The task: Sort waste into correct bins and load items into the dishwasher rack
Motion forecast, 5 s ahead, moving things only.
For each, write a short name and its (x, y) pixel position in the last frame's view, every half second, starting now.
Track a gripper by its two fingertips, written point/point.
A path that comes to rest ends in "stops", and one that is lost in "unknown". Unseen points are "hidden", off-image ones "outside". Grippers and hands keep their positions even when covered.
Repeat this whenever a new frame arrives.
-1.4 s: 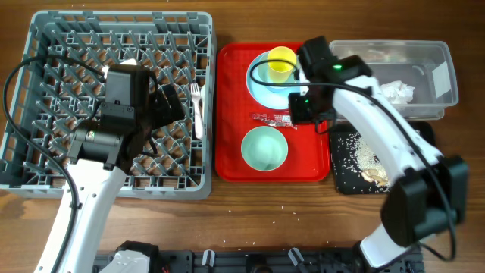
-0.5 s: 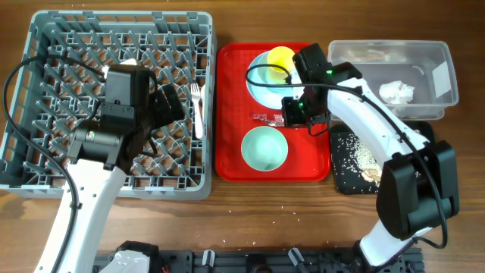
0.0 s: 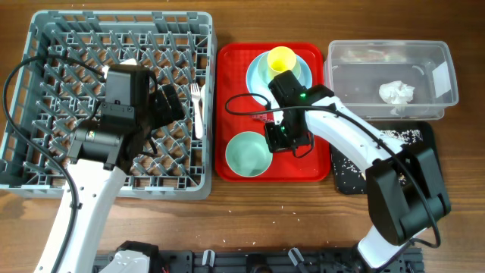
red candy wrapper: (274, 120) (274, 120) (274, 120) (274, 120) (274, 120) (272, 127) (314, 87) (354, 65) (367, 79) stops
robot's right gripper: (273, 149)/(273, 149) (267, 139)/(268, 139) (287, 120)/(298, 120) (280, 120)/(296, 114) (277, 123)/(292, 113) (278, 127)/(290, 119) (294, 138)/(294, 138) (384, 75)/(398, 79) (394, 88)/(442, 102) (402, 162)/(453, 176) (400, 165)/(451, 179)

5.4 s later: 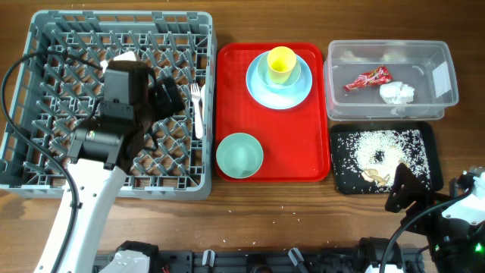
mint green bowl: (239, 155) (239, 155) (233, 149) (236, 144) (237, 147) (232, 96) (220, 29) (195, 42) (191, 55) (189, 65) (187, 66)
robot's left gripper: (133, 101)/(173, 86) (225, 123)/(225, 123) (262, 166)/(272, 168) (263, 153)/(273, 155) (258, 152)/(268, 154) (285, 129)/(285, 129) (215, 1)/(215, 1) (196, 25)/(196, 25) (188, 41)/(188, 41) (147, 42)/(163, 14) (220, 56)/(220, 56)

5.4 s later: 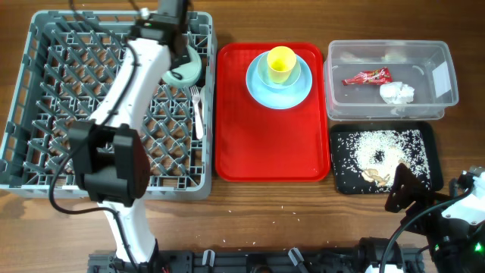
yellow cup: (281, 64) (281, 64) (281, 65) (280, 65) (280, 66) (274, 92) hidden hidden hidden hidden (185, 102)
light blue bowl: (279, 72) (279, 72) (278, 73) (278, 74) (277, 75) (267, 98) (263, 101) (256, 98) stops
light blue plate: (279, 79) (279, 79) (278, 80) (278, 81) (277, 83) (265, 105) (263, 110) stops
robot's left gripper: (165, 59)/(165, 59) (249, 23)/(249, 23) (291, 57)/(298, 59) (276, 97)/(276, 97) (271, 103)/(271, 103) (249, 130)/(249, 130) (260, 99)/(275, 101) (259, 87)/(260, 87) (211, 60)/(211, 60) (193, 82)/(193, 82) (169, 97)/(169, 97)

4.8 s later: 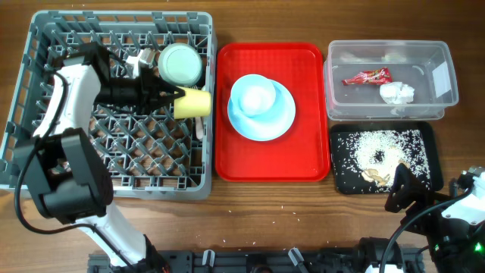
yellow cup: (192, 103) (173, 100) (161, 103) (163, 115) (164, 125) (164, 128) (164, 128) hidden hidden hidden (164, 126)
light blue bowl: (253, 96) (253, 96) (253, 96) (253, 96) (253, 96) (253, 96) (253, 96) (253, 96) (253, 96) (253, 96) (241, 103)
robot's left gripper: (184, 94)/(184, 94) (160, 103)/(165, 96) (168, 75)/(168, 74) (183, 89)/(184, 88) (158, 114)/(177, 97) (147, 99)/(162, 90) (169, 124)/(169, 124) (146, 103)/(152, 100) (203, 105)/(212, 103) (245, 87)/(254, 86) (276, 97)/(288, 99)

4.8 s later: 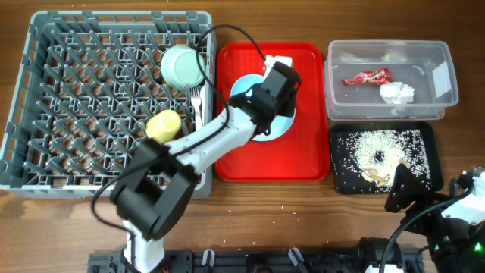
light blue bowl: (253, 96) (224, 114) (194, 133) (173, 113) (152, 94) (140, 93) (136, 98) stops
light blue plate: (261, 110) (262, 112) (262, 114) (262, 114) (262, 114) (262, 114) (262, 114) (261, 114) (257, 116) (254, 117) (243, 119)
robot's left gripper: (280, 88)/(293, 91) (277, 101)/(277, 101) (201, 134)/(202, 134) (174, 59)/(174, 59) (141, 59)/(141, 59) (125, 83)/(121, 56) (141, 69)/(162, 47) (269, 119)/(291, 122) (288, 125)/(306, 129) (293, 127)/(298, 128) (279, 101)/(279, 101)

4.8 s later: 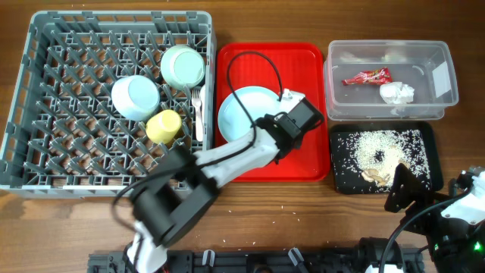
light blue plate: (252, 118) (230, 120) (208, 123) (186, 125) (193, 124) (199, 124) stops
robot's left gripper: (289, 123)/(289, 123) (181, 135)/(181, 135) (197, 110)/(197, 110) (182, 108)/(182, 108) (166, 121)/(180, 97) (137, 110)/(165, 93) (128, 111)/(158, 92) (128, 111)/(158, 92) (128, 111)/(158, 92) (128, 111)/(158, 92) (139, 155)/(171, 148)
robot's right gripper: (400, 166)/(450, 180) (400, 166)/(450, 180) (400, 166)/(450, 180) (399, 166)/(450, 180) (400, 166)/(450, 180) (400, 166)/(450, 180) (408, 154)/(461, 168) (357, 134)/(404, 127) (333, 143)/(372, 137) stops

